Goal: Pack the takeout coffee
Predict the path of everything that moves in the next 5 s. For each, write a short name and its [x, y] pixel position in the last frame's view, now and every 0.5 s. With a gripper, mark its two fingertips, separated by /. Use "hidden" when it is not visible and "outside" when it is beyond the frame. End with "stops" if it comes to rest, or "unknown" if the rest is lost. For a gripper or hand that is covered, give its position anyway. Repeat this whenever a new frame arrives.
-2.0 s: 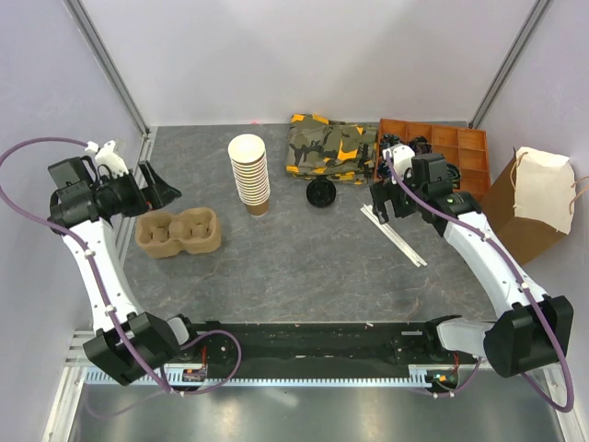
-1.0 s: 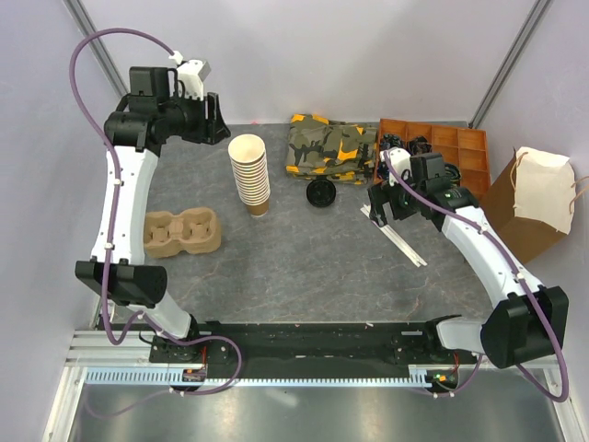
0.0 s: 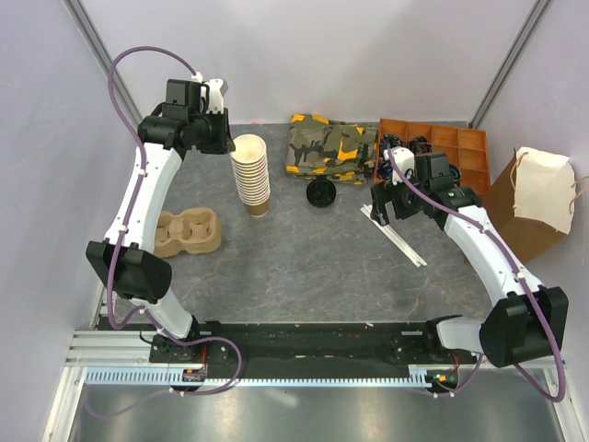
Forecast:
brown paper cup: [248, 154] [247, 149] [247, 127] [294, 189] [318, 252] [326, 263] [329, 266] stops
robot's left gripper: [232, 148]/[235, 148] [232, 139]/[232, 139] [231, 115]/[231, 115] [307, 185]/[307, 185] [319, 245]/[319, 245] [329, 246]/[329, 246] [328, 248]/[329, 252] [325, 190]/[336, 217] [254, 127]/[279, 146] [248, 150]/[272, 162] [249, 149]/[272, 161]
robot's right gripper: [373, 215]/[397, 203] [373, 215]/[398, 203] [372, 215]/[396, 204] [373, 211]/[398, 200] [375, 206]/[400, 198] [375, 206]/[400, 199] [374, 206]/[399, 199] [366, 196]/[390, 191] [326, 176]/[346, 169] [329, 183]/[342, 178] [331, 187]/[340, 183]

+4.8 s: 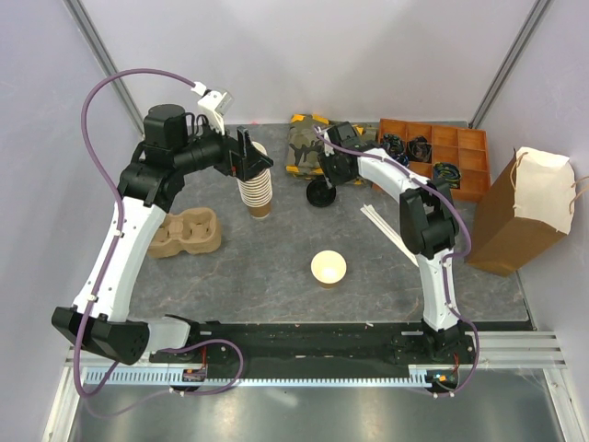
black plastic cup lid: [321, 192] [321, 192] [321, 192] [322, 191] [320, 188] [330, 176] [341, 209] [347, 228] [347, 231] [345, 239] [343, 249]
robot's left gripper: [249, 149]/[272, 161] [249, 149]/[273, 161] [249, 148]/[273, 160] [249, 148]/[273, 160] [252, 149]/[274, 162] [261, 150]/[279, 174] [299, 184]/[299, 217] [327, 231]/[327, 245] [334, 226]/[335, 237] [313, 199]/[322, 230] [333, 229]/[327, 264]
robot's right gripper: [330, 186]/[340, 182] [332, 186]/[338, 183] [332, 184]/[337, 182] [334, 187]/[335, 186] [333, 183]/[333, 182] [339, 176]/[340, 175] [343, 201]/[344, 201] [344, 231]/[344, 231] [342, 237]/[342, 237] [342, 222]/[341, 222] [337, 249]/[336, 249]

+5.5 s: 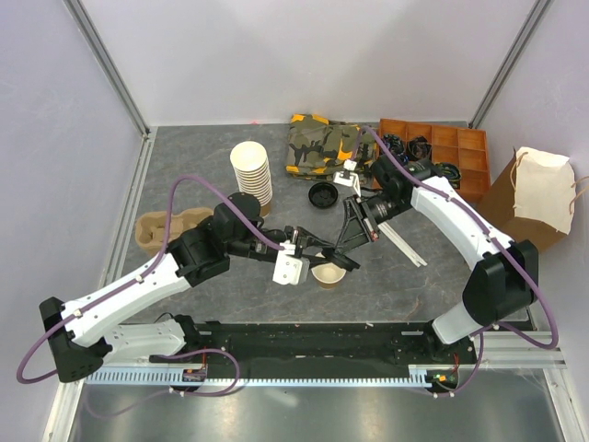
black plastic cup lid: [341, 259] [339, 260] [338, 238] [339, 194] [328, 195] [298, 220] [289, 228] hidden hidden hidden hidden
robot's left gripper: [335, 248]/[332, 260] [331, 258]/[329, 266] [329, 230]/[331, 235] [331, 190]/[335, 192] [336, 192]/[339, 192] [341, 190]/[341, 190] [297, 223]/[305, 245] [289, 234]/[290, 258] [290, 228]/[289, 245] [291, 248]/[291, 248] [319, 231]/[319, 231]
robot's right gripper: [334, 253]/[334, 253] [336, 246]/[335, 240] [369, 199]/[380, 194] [379, 183]/[387, 190] [364, 195]/[367, 199] [358, 201]/[364, 206] [355, 219]/[370, 219] [358, 213]/[376, 214] [361, 213]/[378, 215] [365, 210]/[381, 211] [375, 204]/[392, 181]

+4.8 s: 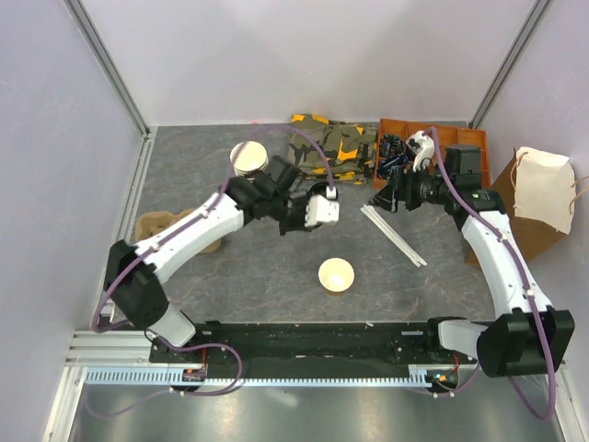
black plastic cup lid: hidden [332, 242] [339, 240] [342, 233] [343, 226] [344, 224] [344, 224] [344, 224] [344, 224] [346, 231] [346, 251]
robot's left gripper: [311, 230]/[311, 230] [326, 253]/[326, 253] [335, 245]/[335, 245] [337, 236]/[337, 236] [337, 231]/[337, 231] [339, 229]/[339, 229] [339, 229]/[339, 229] [340, 228]/[338, 229] [338, 200]/[336, 206] [265, 133]/[293, 160] [267, 198]/[281, 234]
robot's right gripper: [370, 201]/[387, 195] [376, 235]/[386, 199] [368, 238]/[373, 219] [368, 228]/[374, 213] [367, 228]/[373, 215] [361, 227]/[366, 215] [355, 223]/[357, 217] [356, 218]/[356, 218] [360, 224]/[360, 224] [361, 224]/[361, 224] [364, 249]/[364, 249]

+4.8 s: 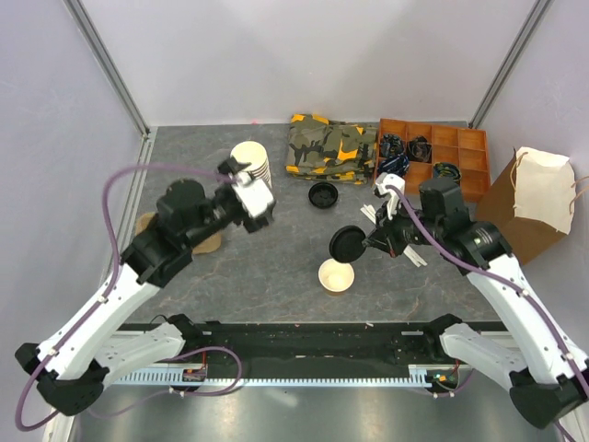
black plastic cup lid: [348, 244] [343, 259] [339, 269] [335, 266] [334, 269] [336, 271] [336, 272] [333, 269] [335, 279] stops
robot's left gripper: [254, 165]/[276, 199] [274, 214]/[291, 249] [277, 245]/[295, 267] [265, 243]/[284, 256] [266, 246]/[284, 259] stops
robot's right gripper: [364, 241]/[364, 241] [361, 255]/[361, 255] [351, 261]/[351, 261] [344, 258]/[344, 258] [343, 258]/[343, 258] [345, 260]/[345, 260] [343, 261]/[343, 261] [340, 258]/[340, 258] [343, 269]/[343, 269] stops

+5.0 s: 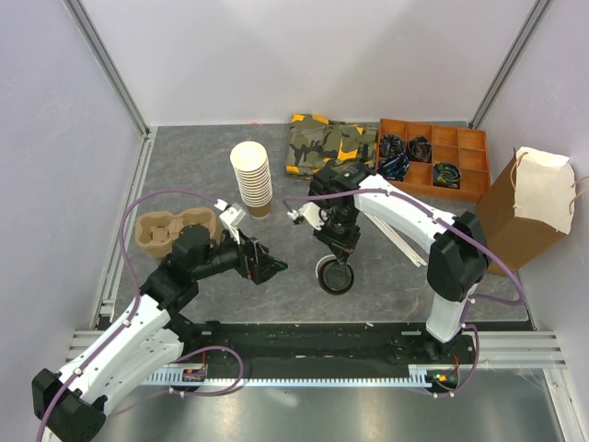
black plastic cup lid: [336, 277] [335, 269] [331, 266] stops
robot's left gripper: [269, 249]/[286, 263] [270, 250]/[287, 263] [270, 250]/[288, 263] [271, 250]/[288, 262] [272, 249]/[289, 261] [272, 248]/[290, 261] [273, 247]/[290, 260] [273, 247]/[290, 260] [276, 250]/[290, 267] [296, 264]/[300, 282] [304, 264]/[306, 276]
robot's right gripper: [343, 264]/[343, 264] [342, 256]/[342, 256] [339, 254]/[339, 254] [339, 255]/[339, 255] [339, 253]/[339, 253] [341, 250]/[341, 250] [340, 251]/[340, 251] [337, 255]/[341, 249] [336, 244]/[346, 231] [341, 253]/[341, 253] [333, 260]/[333, 260]

